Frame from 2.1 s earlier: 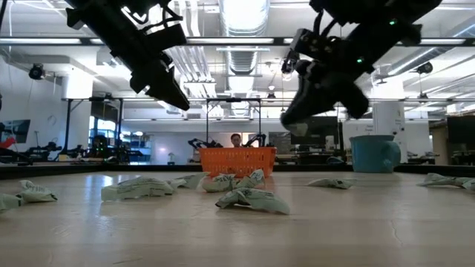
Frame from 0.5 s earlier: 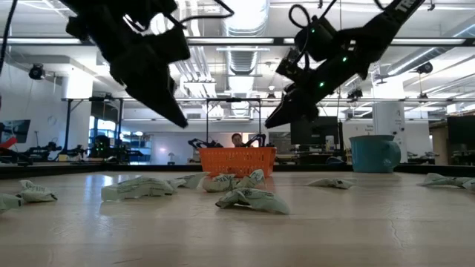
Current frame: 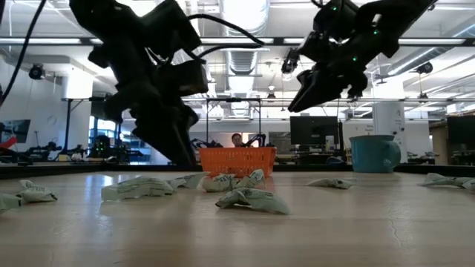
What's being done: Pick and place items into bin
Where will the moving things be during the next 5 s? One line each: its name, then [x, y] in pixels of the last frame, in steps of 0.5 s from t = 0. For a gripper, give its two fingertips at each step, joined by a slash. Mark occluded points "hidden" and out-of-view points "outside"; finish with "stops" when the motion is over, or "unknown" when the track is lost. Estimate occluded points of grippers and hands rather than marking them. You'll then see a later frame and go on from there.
pale green wrapped packet: [191, 181] [193, 182] [195, 176] [208, 150] [222, 118] [224, 112] [238, 122] hidden hidden hidden hidden
robot's left gripper: [191, 165]/[186, 166] [196, 185]/[190, 186] [193, 180]/[192, 181] [210, 133]/[210, 133] [220, 115]/[220, 116] [223, 112]/[223, 113] [237, 122]/[237, 123] [240, 133]/[241, 135] [236, 131]/[239, 139] [226, 120]/[227, 126] [210, 69]/[208, 71]
robot's right gripper: [293, 111]/[289, 111] [301, 109]/[297, 109] [303, 110]/[301, 110] [316, 112]/[313, 114] [317, 103]/[314, 106] [315, 110]/[313, 112] [313, 108]/[311, 110] [317, 113]/[315, 115] [318, 115]/[316, 117] [340, 132]/[334, 137] [340, 179]/[335, 185]

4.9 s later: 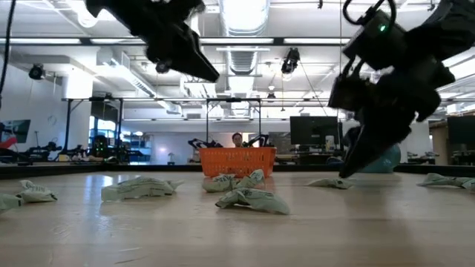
pale green wrapped packet: [330, 183] [330, 183] [332, 183] [315, 169] [298, 155] [281, 140] [269, 140] [258, 139] [251, 139] hidden hidden
robot's left gripper: [215, 77]/[214, 80] [196, 63]/[194, 65] [195, 64]/[193, 66] [195, 65]/[192, 67] [194, 65]/[192, 67] [194, 65]/[192, 65] [189, 68]/[187, 66] [187, 71]/[185, 67] [187, 103]/[182, 102] [177, 149]/[169, 149] [182, 172]/[174, 172]
robot's right gripper: [346, 172]/[340, 179] [327, 179]/[323, 186] [334, 191]/[328, 187] [336, 187]/[332, 184] [319, 174]/[319, 173] [282, 135]/[282, 135] [262, 131]/[262, 131] [255, 132]/[255, 132] [253, 131]/[253, 127] [279, 134]/[276, 131] [293, 107]/[289, 106]

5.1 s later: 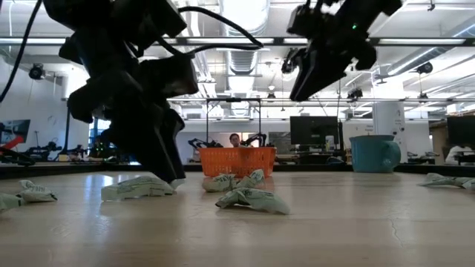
pale green wrapped packet: [162, 185] [160, 186] [154, 185] [165, 173] [176, 160] [198, 138] [217, 128] [225, 128] hidden hidden hidden
long pale green wrapped packet: [137, 189] [134, 189] [118, 191] [115, 191] [112, 191] stops
robot's left gripper: [180, 177]/[171, 178] [174, 184]/[165, 185] [167, 186]/[155, 184] [156, 189]/[146, 188] [165, 172]/[164, 172] [210, 126]/[210, 127] [220, 119]/[220, 119] [228, 126]/[228, 126] [229, 122]/[230, 128] [226, 123]/[225, 128] [206, 113]/[201, 116]
robot's right gripper: [298, 100]/[293, 100] [325, 69]/[317, 70] [328, 71]/[321, 72] [328, 73]/[322, 74] [327, 74]/[323, 74] [323, 73]/[320, 74] [321, 81]/[319, 83] [324, 88]/[322, 91] [333, 101]/[331, 103] [338, 80]/[332, 83] [328, 87]/[317, 89]

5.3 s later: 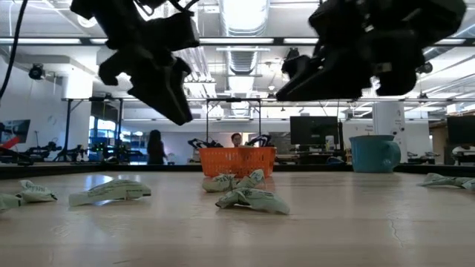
pale green wrapped packet: [249, 181] [249, 181] [249, 181] [249, 181] [249, 181] [250, 181] [250, 181] [251, 180] [251, 178] [250, 170] [251, 144]
robot's left gripper: [188, 118]/[182, 121] [161, 112]/[155, 112] [156, 109]/[151, 108] [159, 107]/[154, 107] stops
robot's right gripper: [286, 100]/[277, 100] [269, 160]/[255, 155] [265, 172]/[248, 167] [262, 173]/[247, 168] [261, 172]/[246, 168] [257, 169]/[244, 165] [254, 187]/[241, 181] [258, 189]/[248, 185] [256, 186]/[252, 184] [260, 179]/[258, 179] [257, 134]/[256, 134]

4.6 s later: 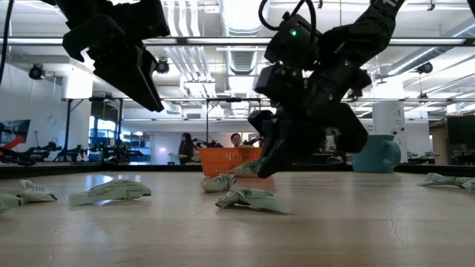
pale green wrapped packet: [250, 168] [251, 138] [252, 123] [252, 128] hidden hidden hidden hidden hidden hidden hidden
pale green wrapped packet: [221, 179] [221, 179] [221, 179] [221, 179] [221, 179] [221, 179] [219, 179] [214, 179] [205, 179] [189, 179] [173, 179]
robot's left gripper: [160, 108]/[155, 107] [160, 108]/[155, 108] [161, 107]/[156, 107] [164, 105]/[159, 105] [184, 93]/[180, 92] [204, 120]/[201, 124] [224, 154]/[224, 158] [219, 175]/[218, 176] [189, 181]/[186, 182] [165, 166]/[161, 166] [167, 167]/[166, 169]
robot's right gripper: [259, 174]/[257, 173] [255, 126]/[254, 126] [253, 128]/[253, 127] [252, 133]/[253, 130] [256, 127]/[258, 121] [284, 87]/[283, 85] [315, 53]/[312, 54] [318, 52]/[315, 53] [319, 56]/[317, 57] stops

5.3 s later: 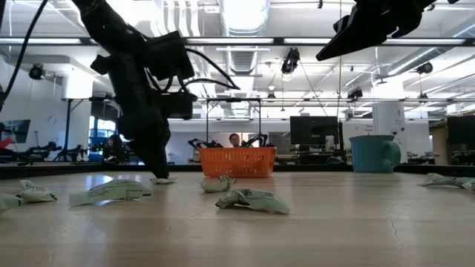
pale green wrapped packet: [163, 179] [175, 170] [187, 160] [199, 150] [216, 140] [226, 133] hidden hidden hidden hidden hidden
robot's left gripper: [163, 178]/[162, 179] [162, 181]/[161, 181] [170, 167]/[170, 167] [202, 137]/[202, 137] [223, 117]/[223, 117] [220, 130]/[221, 132] [211, 123]/[214, 129] [177, 95]/[175, 99] [162, 95]/[159, 97] [153, 101]/[151, 102] [153, 100]/[151, 101]
robot's right gripper: [320, 59]/[318, 59] [320, 59]/[318, 60] [320, 59]/[318, 60] [321, 60]/[318, 60] [321, 61]/[319, 62] [321, 61]/[319, 62] [325, 65]/[321, 66] [280, 84]/[275, 83] [244, 115]/[238, 114] [234, 171]/[223, 165] [229, 187]/[215, 179]

